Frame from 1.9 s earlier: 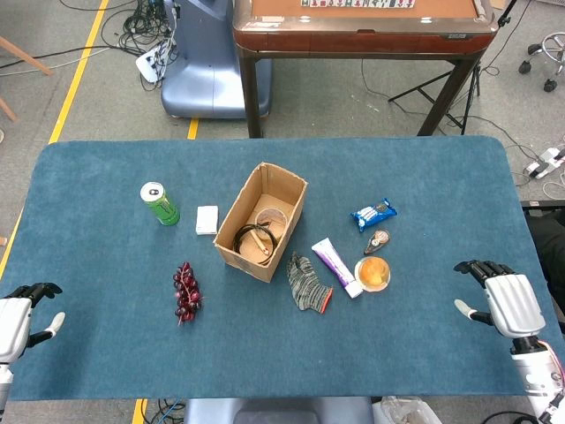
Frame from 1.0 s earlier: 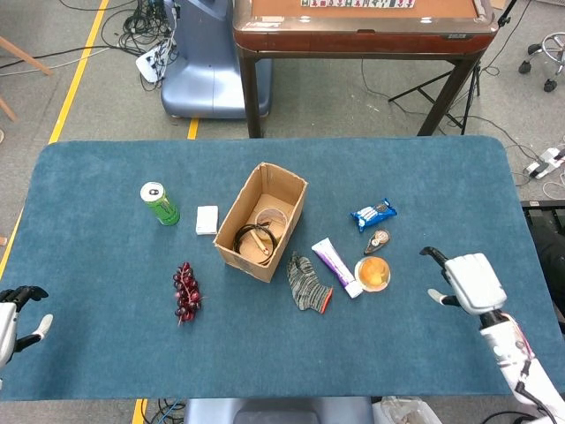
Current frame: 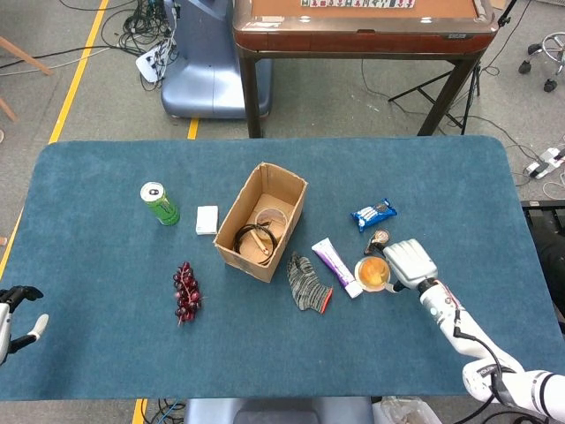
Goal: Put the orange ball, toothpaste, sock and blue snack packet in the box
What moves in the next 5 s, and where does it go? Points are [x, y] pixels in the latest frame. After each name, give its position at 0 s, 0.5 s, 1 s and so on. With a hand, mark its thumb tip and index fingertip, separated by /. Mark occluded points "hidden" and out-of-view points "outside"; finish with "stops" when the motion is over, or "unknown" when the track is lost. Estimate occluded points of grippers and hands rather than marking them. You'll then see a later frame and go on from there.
orange jelly cup: [373, 273] [373, 273] [373, 273] [373, 272] [374, 266] [368, 246] [325, 212] [264, 213] [253, 236] [246, 246] [244, 246]
right robot hand: [386, 285]/[365, 253] [383, 288]/[365, 253] [381, 288]/[365, 255] [382, 287]/[367, 255] [383, 281]/[370, 248] [379, 262]/[365, 227] [335, 231]/[323, 193] [274, 231]/[260, 193] [269, 239]/[250, 194] [297, 248]/[272, 205] [337, 262]/[310, 228]

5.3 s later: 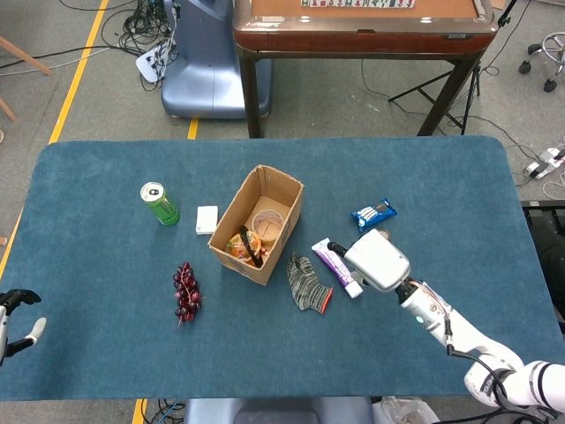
purple and white toothpaste tube: [337, 268] [337, 268] [337, 268] [337, 268] [335, 269] [335, 269] [335, 269] [335, 268] [336, 264] [331, 253] [317, 234]
right robot hand: [353, 274]/[328, 246] [365, 282]/[342, 256] [362, 281]/[338, 254] [350, 288]/[324, 261] [342, 296]/[313, 270] [350, 298]/[323, 271] [346, 298]/[320, 271] [340, 292]/[320, 272] [345, 286]/[326, 265] [343, 271]/[328, 250] [333, 255]/[316, 231]

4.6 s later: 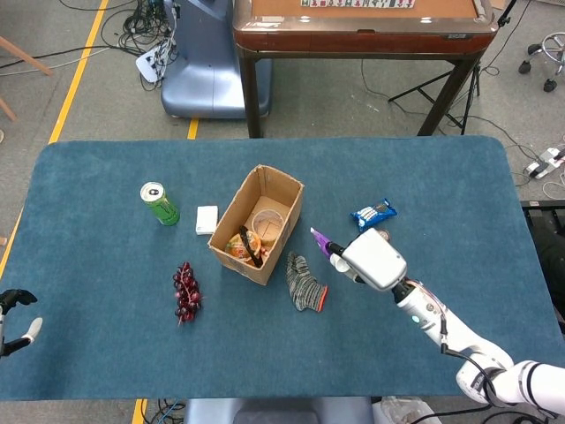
purple and white toothpaste tube: [329, 250] [314, 230] [283, 213] [254, 228] [248, 238] [250, 233] stops
left robot hand: [41, 319]/[36, 300] [41, 319]/[36, 300] [41, 319]/[37, 301] [41, 320]/[37, 302] [41, 320]/[37, 302] [41, 320]/[37, 301] [39, 320]/[35, 301] [34, 321]/[29, 305] [26, 324]/[21, 312] stops
right robot hand: [343, 268]/[328, 246] [331, 252]/[314, 228] [299, 234]/[282, 209] [279, 234]/[255, 201] [296, 260]/[269, 228] [318, 290]/[295, 267] [312, 298]/[292, 282] [309, 296]/[290, 281] [304, 297]/[284, 281] stops

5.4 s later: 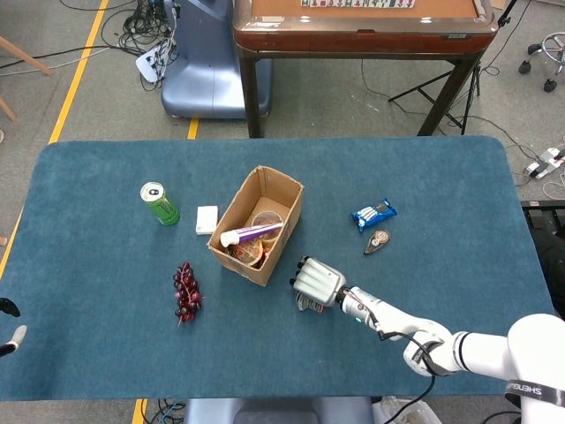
grey striped sock: [309, 289] [313, 288] [311, 269] [301, 236] [271, 220] [261, 223] stops
right robot hand: [305, 295]/[291, 283] [308, 294]/[297, 283] [306, 276]/[293, 263] [298, 247]/[287, 230] [266, 229]/[252, 204] [254, 225]/[224, 186] [303, 218]/[278, 175] [367, 211]/[352, 169] [382, 223]/[373, 189] [376, 230]/[368, 198] [369, 229]/[362, 201]

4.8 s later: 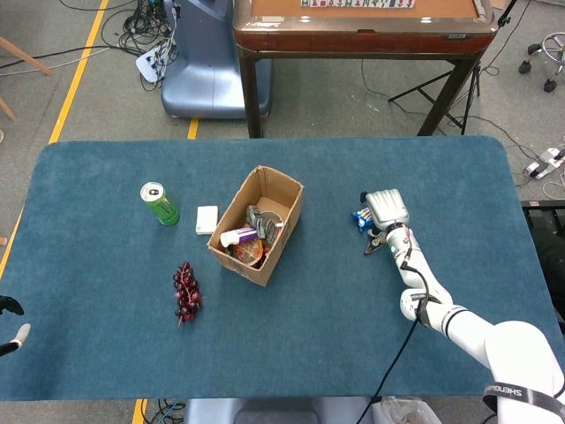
blue snack packet: [373, 215] [373, 213] [374, 212] [375, 194] [361, 172] [298, 199] [261, 241] [252, 258] stops
left robot hand: [28, 324]/[22, 314] [28, 325]/[23, 314] [28, 325]/[23, 314] [30, 324]/[24, 314] [30, 324]/[24, 314] [29, 324]/[23, 314] [28, 324]/[22, 314] [28, 323]/[22, 313] [30, 322]/[24, 311] [34, 321]/[28, 309] [37, 320]/[32, 308]
right robot hand: [371, 231]/[362, 200] [367, 226]/[361, 203] [369, 224]/[363, 203] [371, 209]/[364, 187] [358, 188]/[349, 165] [300, 214]/[285, 190] [275, 240]/[252, 212] [320, 240]/[301, 206] [395, 248]/[392, 223] [450, 280]/[453, 256] [474, 298]/[481, 274]

